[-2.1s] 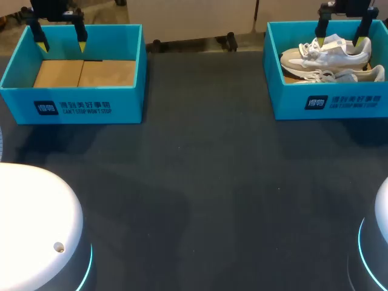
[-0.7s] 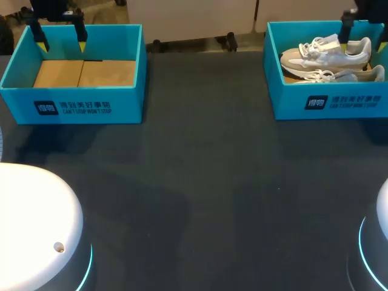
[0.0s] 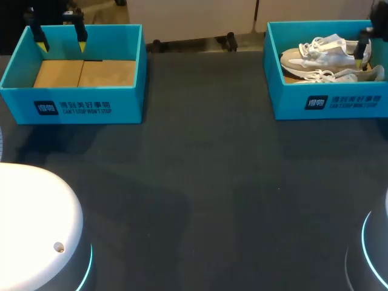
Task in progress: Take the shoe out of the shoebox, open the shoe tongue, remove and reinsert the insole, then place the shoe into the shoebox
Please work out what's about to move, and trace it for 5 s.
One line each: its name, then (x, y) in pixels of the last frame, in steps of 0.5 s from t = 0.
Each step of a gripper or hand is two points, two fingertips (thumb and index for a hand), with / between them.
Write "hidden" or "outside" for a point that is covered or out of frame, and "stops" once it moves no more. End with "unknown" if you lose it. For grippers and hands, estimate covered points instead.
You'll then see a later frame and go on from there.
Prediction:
white sneaker: (333, 80) (333, 80) (333, 80) (333, 80) (333, 74) (332, 64) (332, 43) (333, 29) (334, 16) (322, 23) (309, 37)
human hand: outside outside outside outside outside (103, 17)/(98, 24) (110, 12)/(103, 19) (143, 17)/(136, 25) (184, 24)/(177, 33) (182, 16)/(176, 23) (184, 25)/(177, 30)
robot's right gripper: (359, 68)/outside (364, 78)/outside (365, 84)/(387, 85) (369, 89)/(382, 90) (371, 87)/(377, 88) (376, 67)/(380, 67) (381, 41)/(385, 41) (387, 24)/outside outside (380, 20)/(385, 20) (375, 29)/(380, 29)

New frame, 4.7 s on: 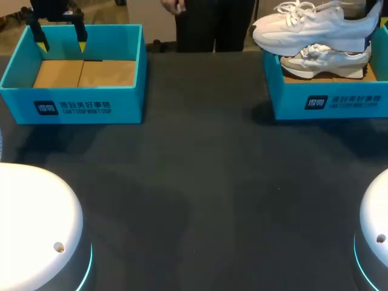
white sneaker: (315, 31) (305, 42) (286, 74) (264, 111) (232, 154) (216, 171) (194, 200) (186, 204) stops
human hand: (184, 10)/(177, 14) (185, 35)/(178, 40) (169, 40)/(162, 44) (156, 45)/(149, 48) (157, 48)/(150, 51) (158, 51)/(150, 52) (158, 52)/(151, 53) (159, 51)/(152, 53) (157, 51)/(150, 52) (157, 47)/(150, 49) (157, 42)/(151, 46)
robot's right gripper: (374, 26)/(379, 26) (365, 38)/(370, 38) (330, 92)/(335, 92) (330, 96)/(335, 96) (291, 150)/(296, 150) (282, 154)/(287, 154) (257, 185)/(261, 185) (246, 190)/(250, 190) (245, 198)/(249, 198) (230, 197)/(253, 197) (232, 174)/(269, 173)

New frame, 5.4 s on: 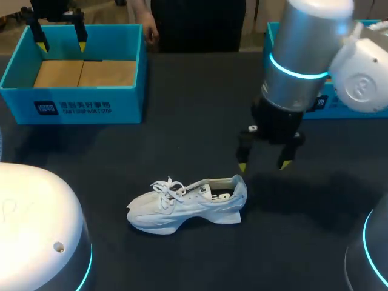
human hand: (158, 39)/(152, 44) (180, 13)/(174, 18) (179, 12)/(173, 16) (174, 14)/(168, 18) (172, 13)/(166, 17) (171, 12)/(165, 17) (175, 13)/(169, 17) (172, 12)/(166, 16) (169, 10)/(164, 15) (163, 5)/(157, 8) outside
robot's right gripper: (244, 170)/(278, 167) (259, 174)/(286, 165) (274, 180)/(284, 167) (291, 190)/(288, 167) (289, 200)/(291, 175) (275, 208)/(277, 182) (265, 209)/(265, 180) (251, 207)/(251, 179) (237, 211)/(235, 183) (229, 214)/(227, 186) (223, 216)/(220, 188)

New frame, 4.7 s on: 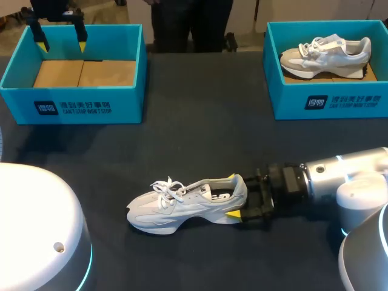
human hand: (158, 1)/(152, 4) outside outside outside outside outside outside outside (31, 18)/(23, 26) outside outside
robot's left gripper: (50, 51)/(81, 50) (50, 51)/(81, 50) (50, 51)/(81, 50) (50, 51)/(81, 50) (50, 51)/(81, 50) (50, 50)/(81, 50) (69, 45)/(102, 42) (80, 71)/(115, 67) (89, 87)/(124, 85) (111, 131)/(148, 129) (123, 143)/(160, 144)

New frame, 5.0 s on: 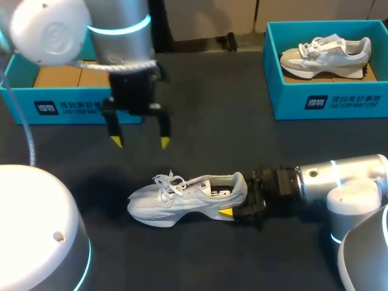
human hand: outside outside (142, 8)/(135, 13) outside (167, 10)/(160, 16) (161, 11)/(154, 17) (162, 11)/(155, 17) (165, 12)/(158, 18) (156, 7)/(149, 14) (150, 13)/(142, 20) (129, 16)/(122, 22)
robot's left gripper: (123, 143)/(160, 144) (153, 156)/(189, 157) (167, 172)/(203, 175) (185, 178)/(216, 181) (188, 183)/(214, 187) (189, 188)/(204, 192) (185, 188)/(198, 190) (191, 190)/(197, 191) (188, 185)/(189, 185) (173, 183)/(187, 185) (177, 184)/(197, 187)

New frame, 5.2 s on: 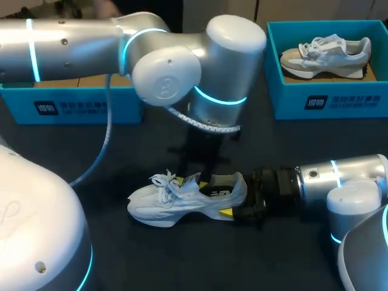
human hand: (121, 16)/(113, 22) (54, 17)/(47, 24) (62, 25)/(55, 31) (61, 27)/(54, 33) (56, 22)/(49, 28) (49, 14)/(42, 20) outside outside outside outside (70, 25)/(63, 32)
robot's left gripper: (181, 184)/(197, 187) (185, 183)/(187, 183) (158, 186)/(160, 186) (148, 195)/(156, 193) (136, 185)/(164, 183) (158, 157)/(173, 160) (176, 154)/(176, 154) (183, 166)/(183, 166) (196, 176)/(196, 177) (205, 186)/(205, 186) (203, 196)/(203, 197)

